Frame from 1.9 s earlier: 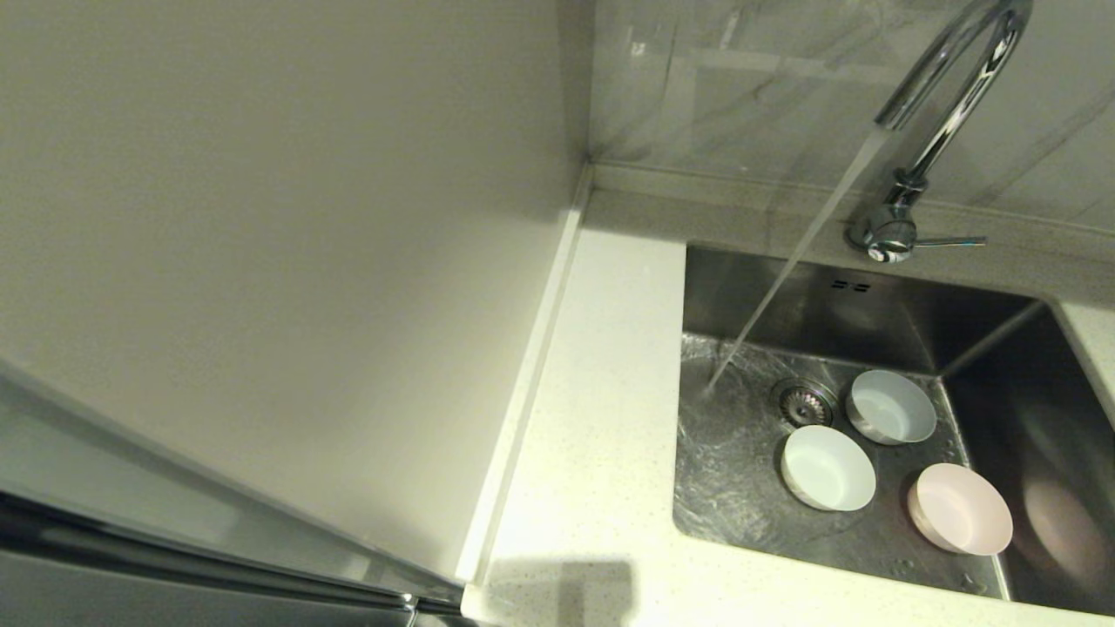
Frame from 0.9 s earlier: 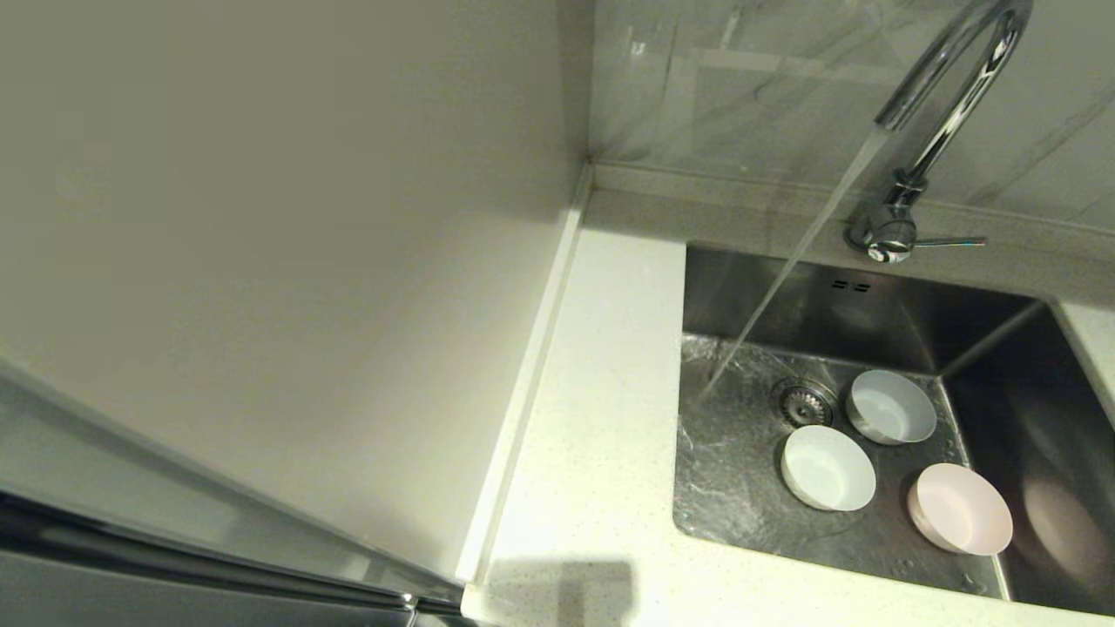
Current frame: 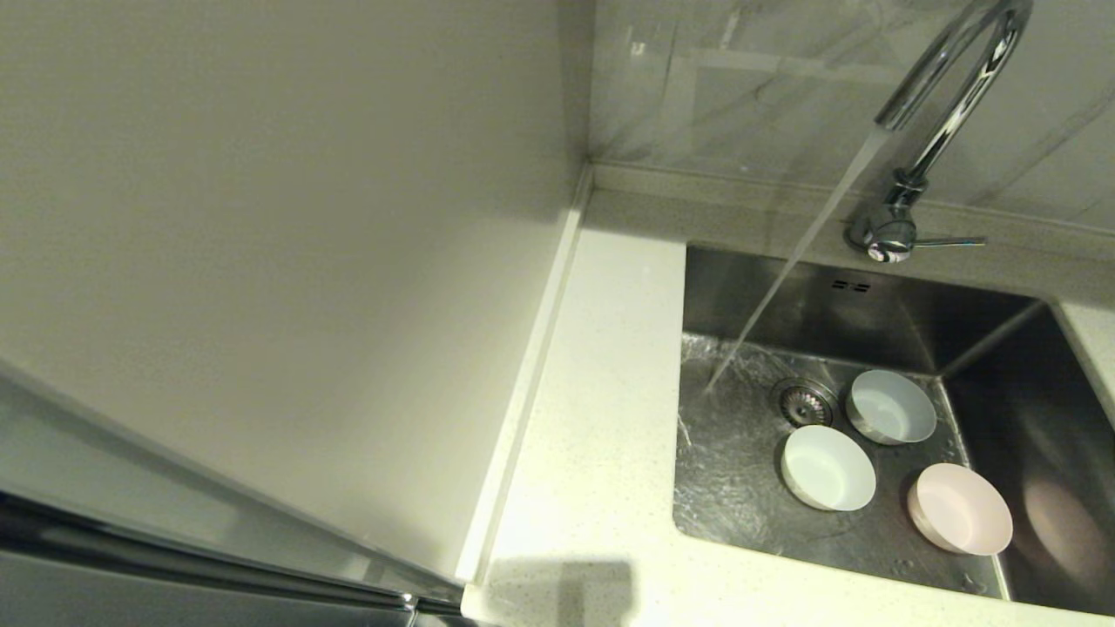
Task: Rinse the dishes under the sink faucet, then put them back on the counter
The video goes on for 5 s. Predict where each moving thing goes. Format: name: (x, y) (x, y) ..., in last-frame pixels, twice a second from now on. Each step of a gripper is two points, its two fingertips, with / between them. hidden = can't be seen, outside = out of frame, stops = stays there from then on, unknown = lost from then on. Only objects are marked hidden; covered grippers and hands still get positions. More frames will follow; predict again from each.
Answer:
robot's right gripper: outside outside outside outside outside outside outside outside outside outside (1017, 267)/(1020, 267)

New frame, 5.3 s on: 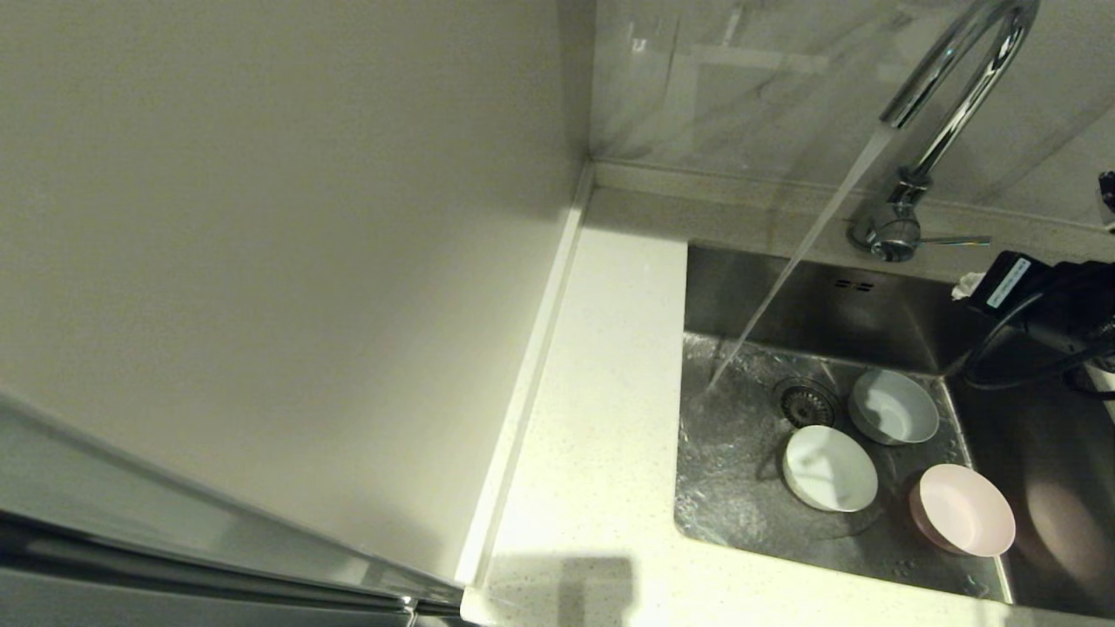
robot's right gripper: (976, 292)/(978, 293) (963, 270)/(965, 271) (969, 268)/(971, 269) (970, 261)/(971, 261) (961, 254)/(963, 255) (959, 242)/(961, 243) (984, 229)/(986, 230) (1068, 224)/(1069, 225) outside outside outside

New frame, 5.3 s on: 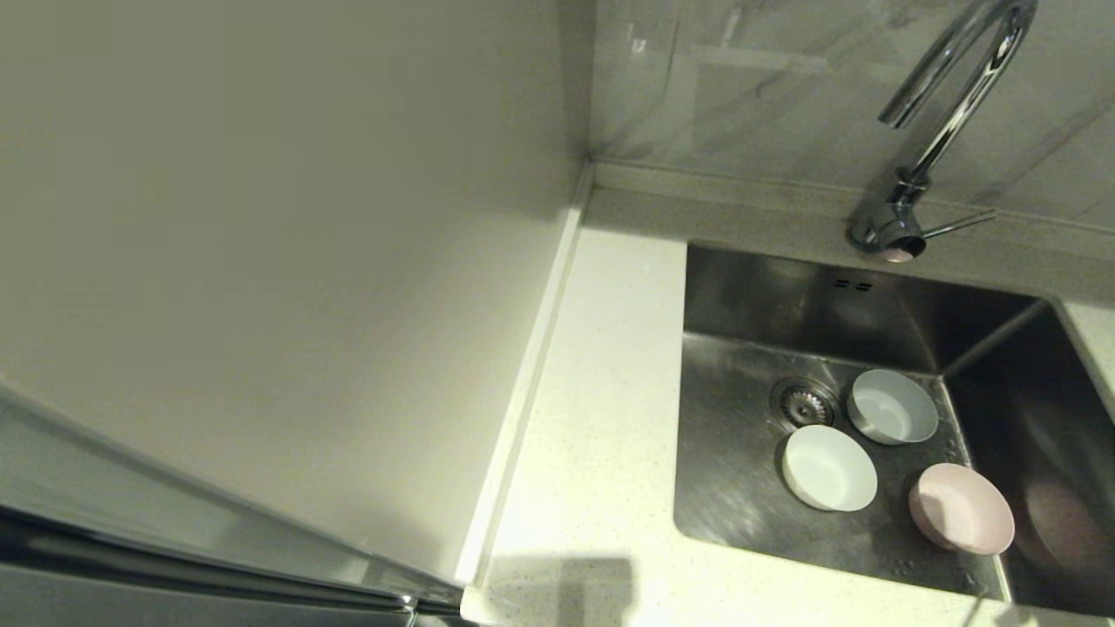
robot's right gripper: outside outside outside (1112, 422)/(1113, 422) (1102, 437)/(1105, 438) outside outside (1103, 454)/(1106, 455) (1082, 458)/(1085, 458) (1046, 445)/(1049, 445) (991, 430)/(994, 430)

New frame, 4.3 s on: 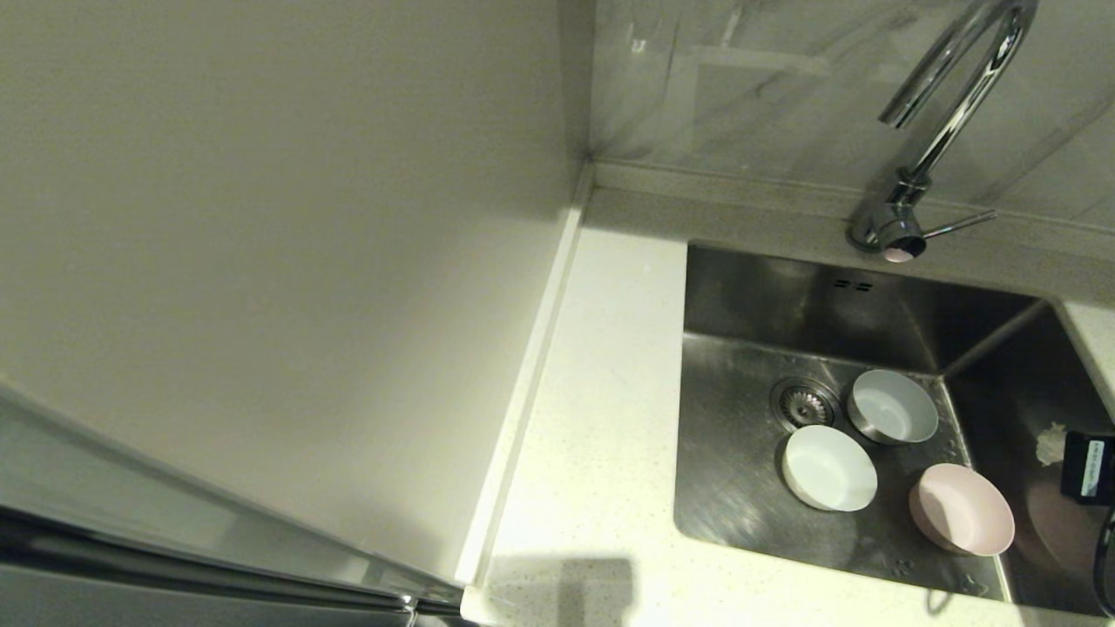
robot's right gripper: (1060, 451)/(1063, 451) (1011, 441)/(1013, 441) (960, 410)/(963, 411) (929, 403)/(931, 403) (929, 405)/(931, 405) (931, 396)/(933, 397) (899, 389)/(944, 391) (869, 400)/(929, 405) (847, 403)/(910, 407) (842, 405)/(905, 409) (857, 413)/(887, 415)

